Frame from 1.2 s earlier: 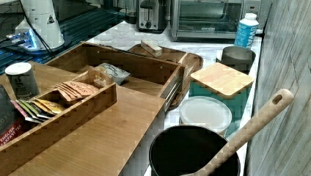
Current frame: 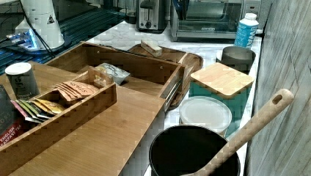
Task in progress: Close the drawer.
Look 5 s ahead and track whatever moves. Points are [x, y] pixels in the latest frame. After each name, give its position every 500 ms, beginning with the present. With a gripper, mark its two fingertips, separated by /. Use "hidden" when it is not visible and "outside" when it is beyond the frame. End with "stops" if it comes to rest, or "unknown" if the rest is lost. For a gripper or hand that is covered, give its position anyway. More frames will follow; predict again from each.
wooden drawer: [116, 76] [116, 76] [116, 76] [116, 76] [116, 76] [110, 80] [104, 84] [99, 88] hidden hidden hidden
black robot gripper: [180, 20]/[183, 19] [169, 31]/[172, 30] [158, 41]/[161, 41] [153, 50]/[156, 50] [151, 58]/[155, 58] [145, 62]/[149, 62] [139, 66]/[143, 66] [133, 71]/[136, 71] [125, 80]/[129, 79] [117, 89]/[121, 88] [116, 90]/[120, 89]

